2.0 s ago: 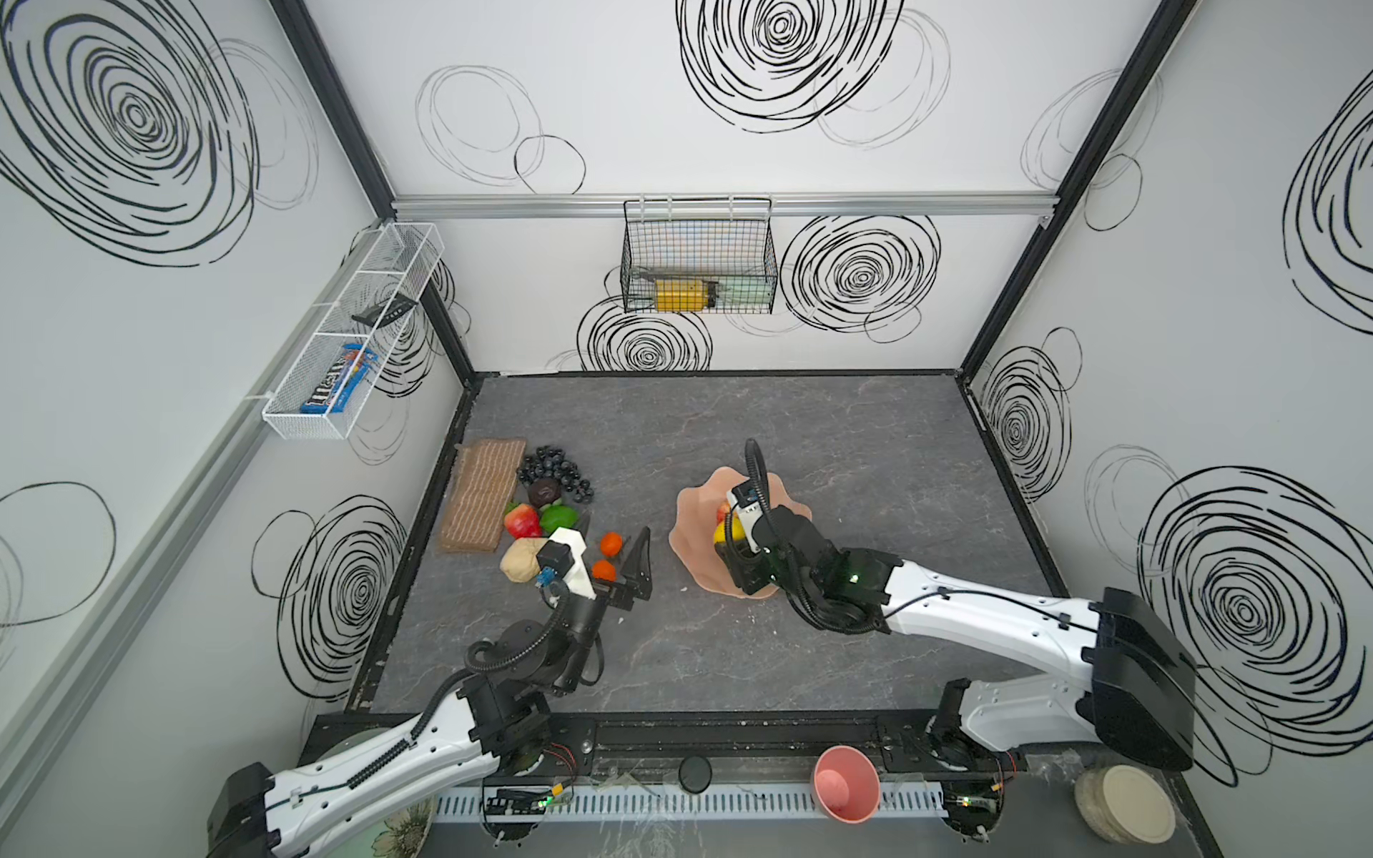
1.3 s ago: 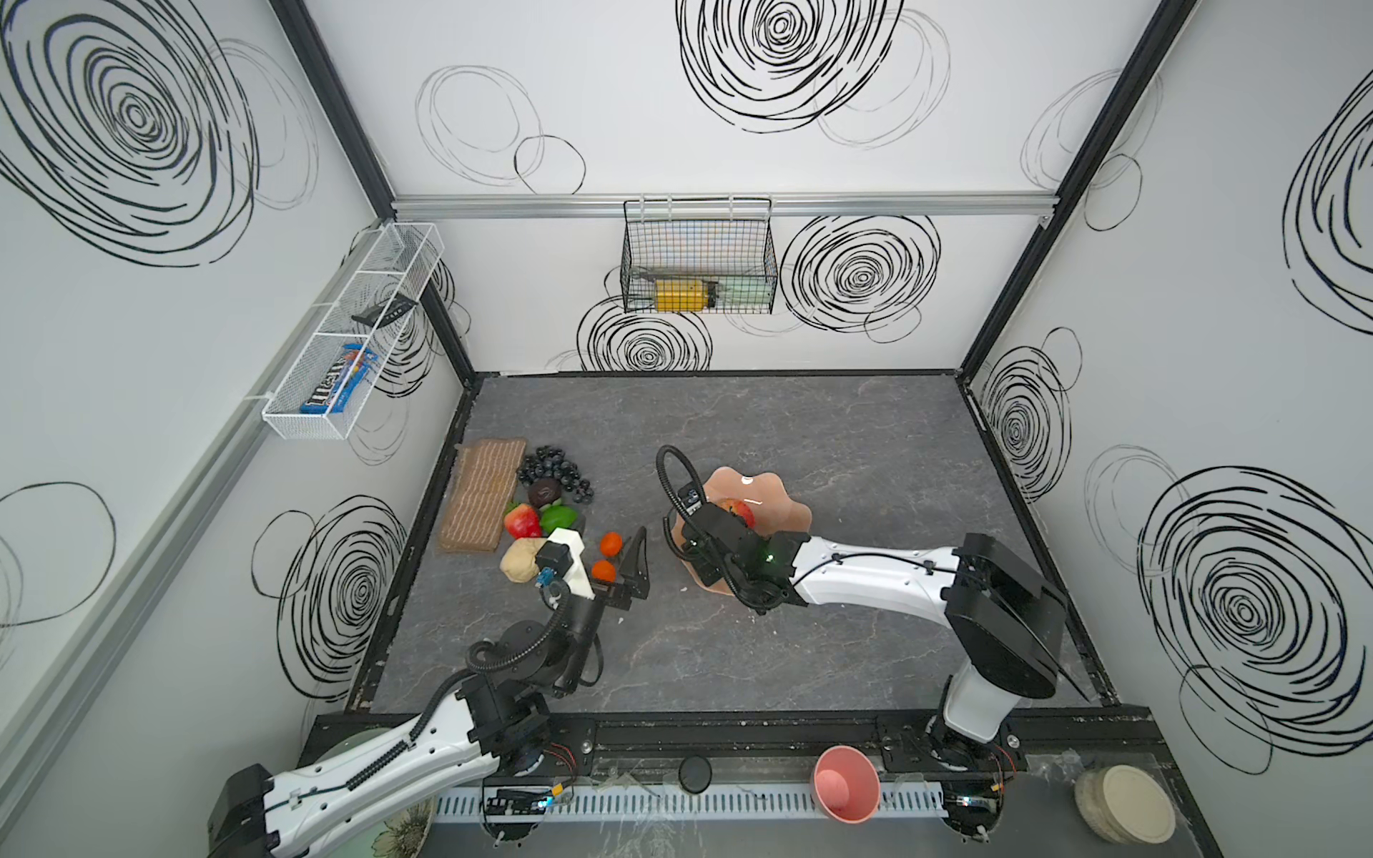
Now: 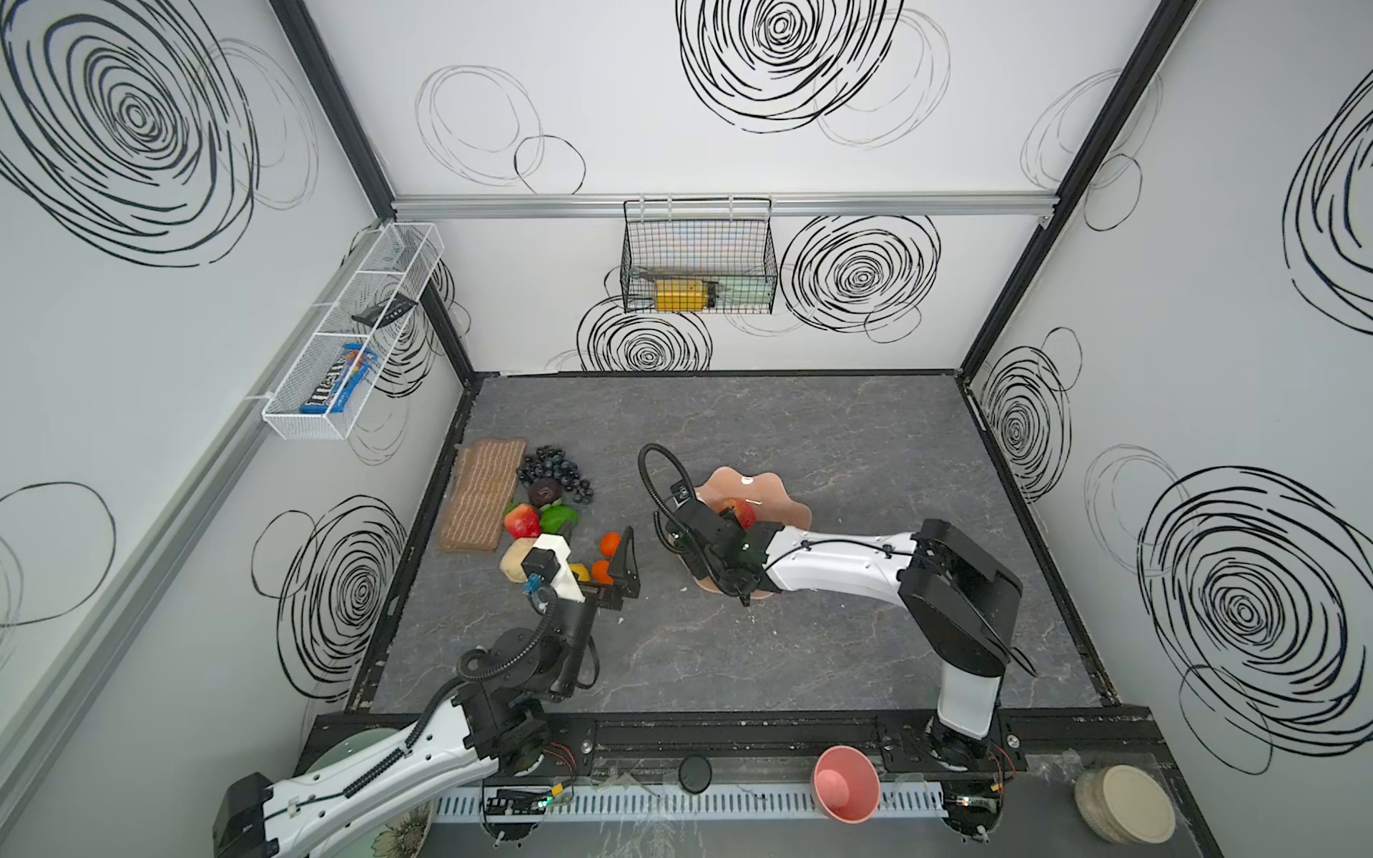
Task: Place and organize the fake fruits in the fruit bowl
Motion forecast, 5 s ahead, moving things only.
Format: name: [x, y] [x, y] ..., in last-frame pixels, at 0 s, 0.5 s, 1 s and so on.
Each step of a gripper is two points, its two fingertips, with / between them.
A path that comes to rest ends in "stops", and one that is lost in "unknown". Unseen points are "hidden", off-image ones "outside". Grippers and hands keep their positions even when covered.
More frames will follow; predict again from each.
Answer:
robot's left gripper: [573, 521]/[630, 527] [574, 520]/[631, 527] [588, 518]/[645, 525] [577, 499]/[631, 488] [549, 513]/[598, 493] [541, 523]/[586, 500] [555, 523]/[599, 502] [597, 517]/[644, 502] [570, 502]/[615, 484] [573, 509]/[617, 491] [592, 513]/[635, 500]
robot's right gripper: [689, 539]/[718, 521] [684, 540]/[720, 518] [673, 526]/[720, 499] [767, 524]/[818, 506] [796, 550]/[842, 536] [794, 557]/[839, 542] stops

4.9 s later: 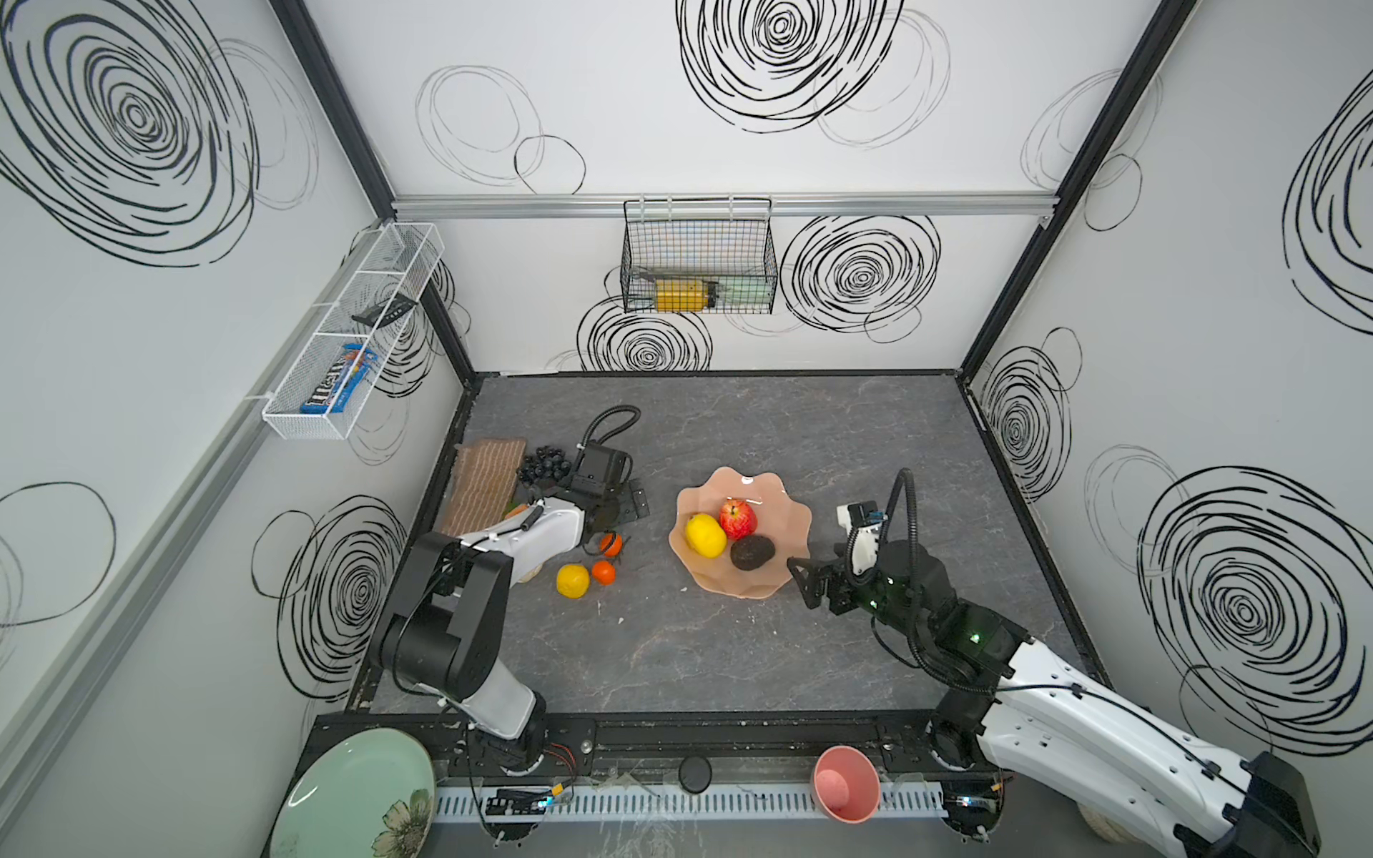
green lime: hidden hidden hidden [667, 480] [720, 539] [740, 557] [742, 553] [750, 540] [742, 551] hidden hidden
robot's left gripper: [592, 512]/[638, 498] [597, 522]/[631, 512] [604, 516]/[629, 509] [645, 481]/[671, 483] [712, 530]/[735, 549] [730, 542]/[753, 567] [731, 541]/[756, 569] [699, 523]/[745, 570] [569, 512]/[625, 512] stops
robot's right gripper: [789, 560]/[833, 548] [789, 560]/[833, 548] [792, 558]/[835, 547] [791, 539]/[833, 532] [769, 541]/[804, 531] [736, 559]/[763, 549] [736, 558]/[752, 552] [744, 543]/[761, 537] [734, 557]/[756, 548] [716, 562]/[739, 549] [710, 577]/[732, 561]

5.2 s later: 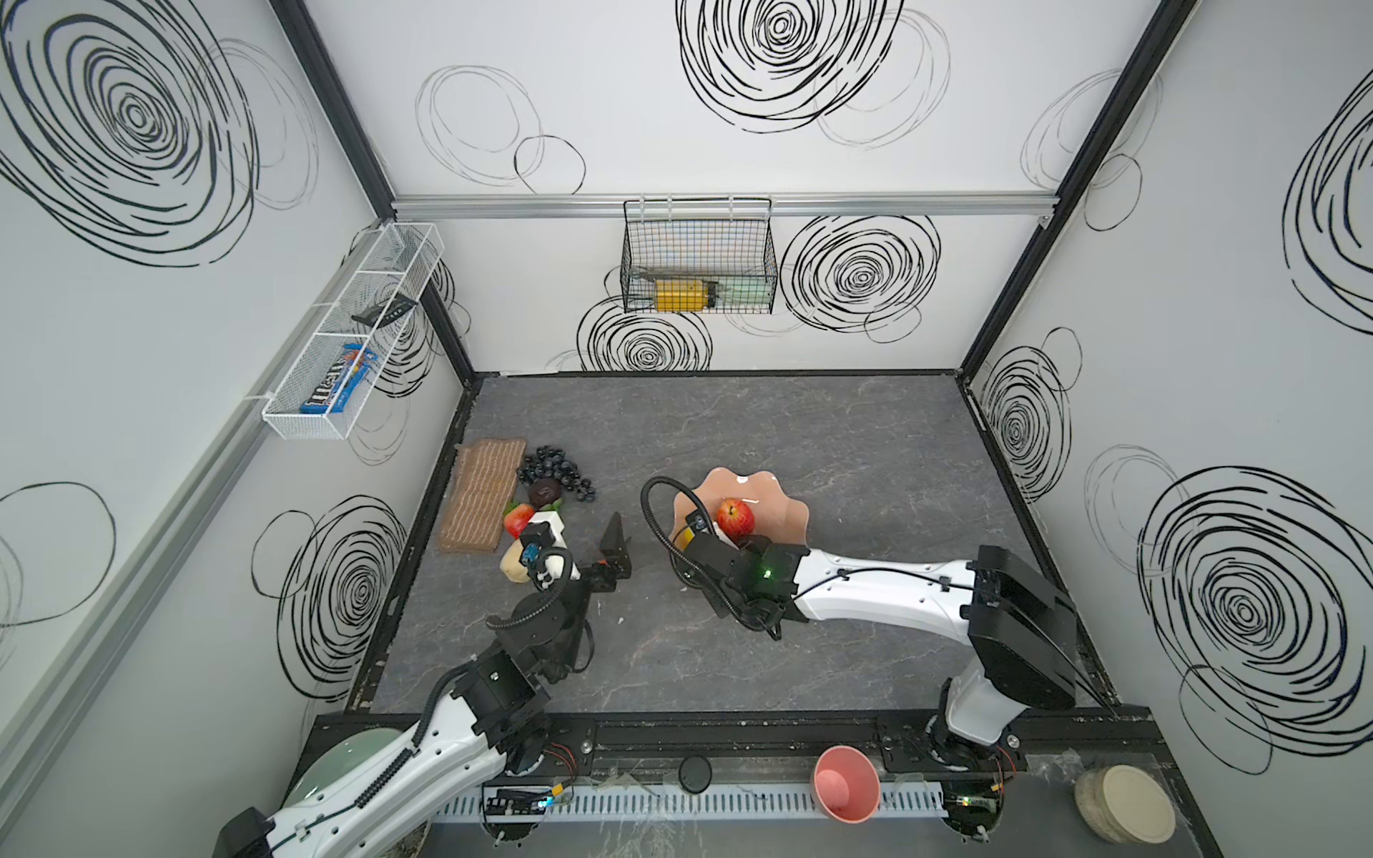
robot's left gripper: [562, 518]/[616, 514] [562, 519]/[616, 514] [564, 520]/[618, 516] [588, 519]/[640, 517] [576, 529]/[628, 518] [495, 551]/[538, 514] [504, 554]/[543, 519] [532, 547]/[574, 516] [534, 560]/[575, 529] [549, 557]/[583, 533] [554, 547]/[584, 527]
robot's right gripper: [712, 576]/[734, 561] [711, 576]/[736, 559] [707, 577]/[740, 555] [708, 559]/[751, 533] [777, 559]/[827, 540] [796, 570]/[840, 559] stops

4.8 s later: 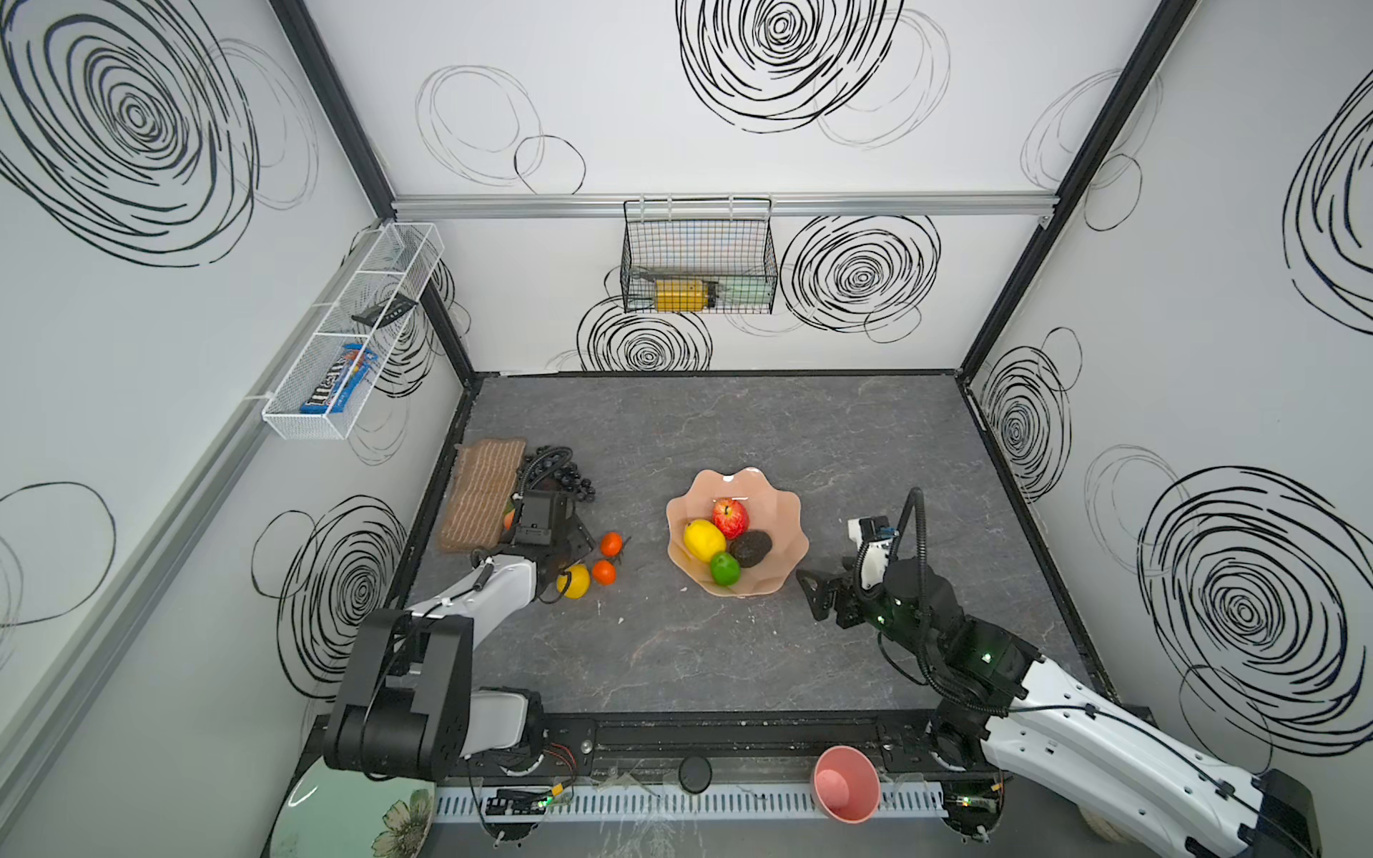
beige pear: hidden [586, 489] [688, 516] [734, 557] [747, 572] [749, 556] [752, 539] [752, 507] [733, 491] [752, 487] [766, 491]
robot's left gripper: [553, 554]/[583, 534] [576, 499]/[608, 487] [689, 508]/[720, 525] [726, 543]/[752, 575] [739, 555]/[764, 592] [739, 556]/[765, 594] [721, 541]/[761, 593] [603, 511]/[656, 526] [588, 520]/[643, 527] stops
robot's right gripper: [798, 571]/[842, 561] [799, 569]/[843, 561] [797, 546]/[836, 541] [772, 557]/[802, 550] [739, 577]/[767, 569] [735, 577]/[755, 569] [737, 562]/[759, 553] [754, 500]/[779, 495] [716, 484]/[741, 478] [732, 470]/[757, 466] [752, 486]/[777, 484]

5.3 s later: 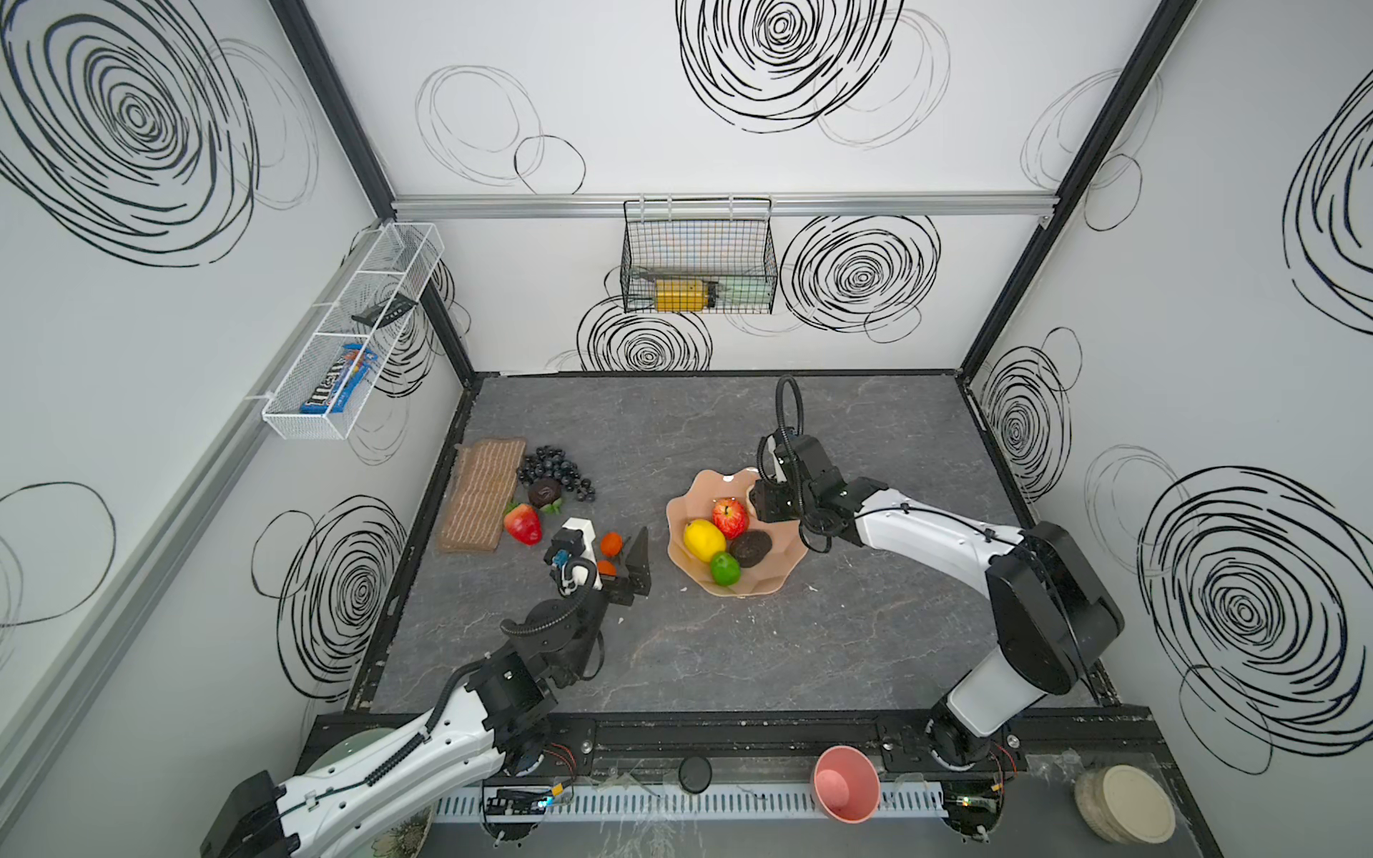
robot's left gripper: [589, 521]/[644, 528] [589, 521]/[644, 528] [589, 521]/[644, 528] [589, 521]/[644, 528] [619, 518]/[671, 530] [607, 515]/[661, 513] [531, 552]/[580, 526] [510, 558]/[552, 523] [512, 543]/[544, 516] [513, 538]/[537, 516] [518, 522]/[542, 502]
robot's right gripper: [753, 495]/[778, 492] [751, 506]/[776, 504] [748, 514]/[775, 511] [745, 512]/[781, 509] [765, 493]/[811, 488] [809, 540]/[854, 530] [805, 571]/[846, 561] stops

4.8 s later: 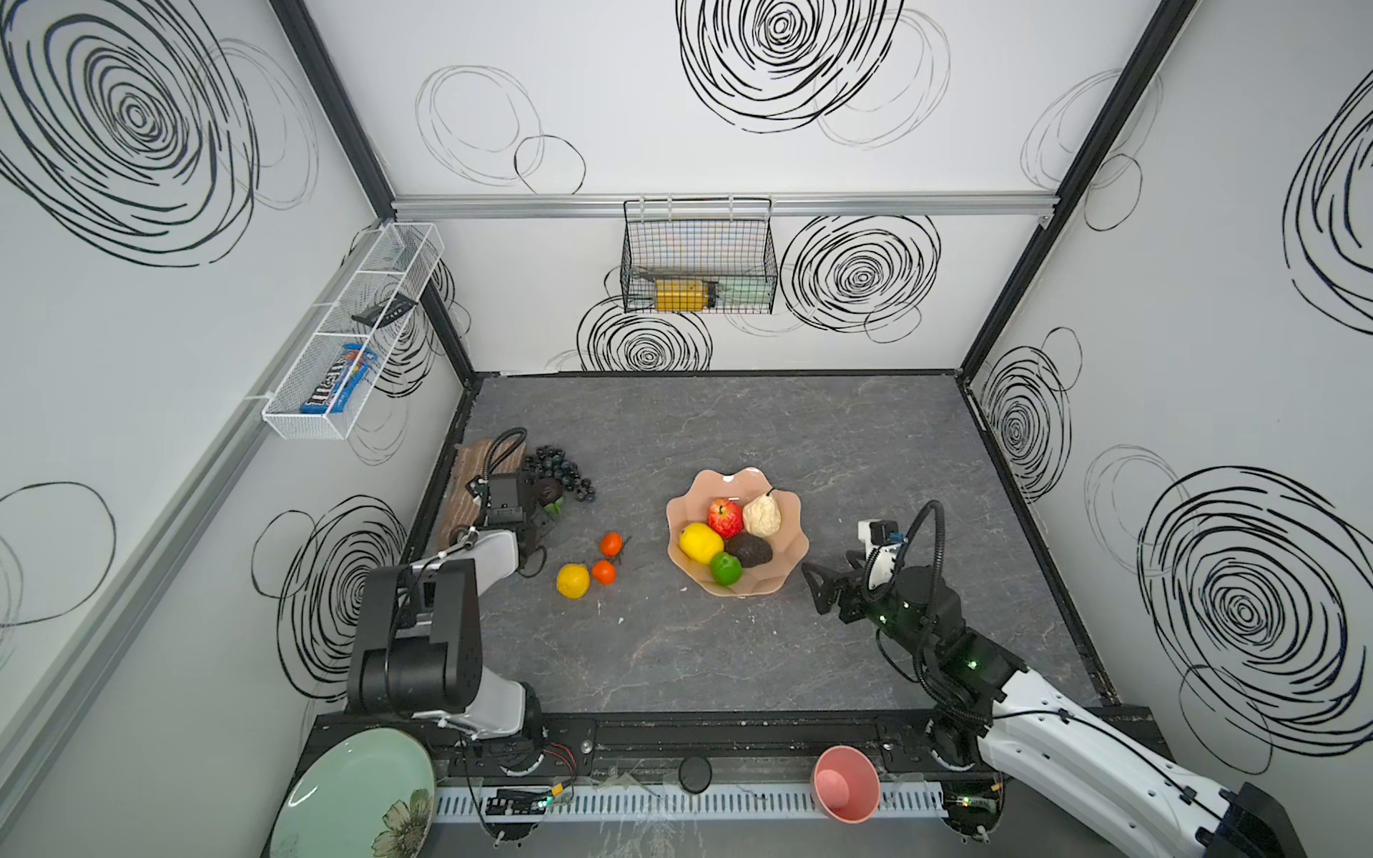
red and yellow peach: hidden [605, 495] [696, 527] [747, 557] [759, 570] [759, 573] [759, 573] [759, 573] [765, 564] [781, 540] [786, 539]
robot's left gripper: [513, 537]/[536, 516] [562, 507]/[588, 493] [699, 525]/[725, 539] [743, 554]/[764, 581] [753, 560]/[773, 589] [753, 561]/[773, 590] [753, 561]/[773, 590] [752, 562]/[772, 591] [747, 555]/[775, 595] [682, 524]/[729, 560] [641, 520]/[690, 543]
robot's right gripper: [804, 565]/[845, 555] [803, 567]/[844, 557] [798, 549]/[836, 546] [773, 539]/[796, 530] [762, 543]/[775, 538] [766, 547]/[783, 538] [767, 550]/[780, 544] [767, 554]/[774, 550] [769, 549]/[771, 549] [797, 518]/[798, 517] [799, 528]/[800, 528]

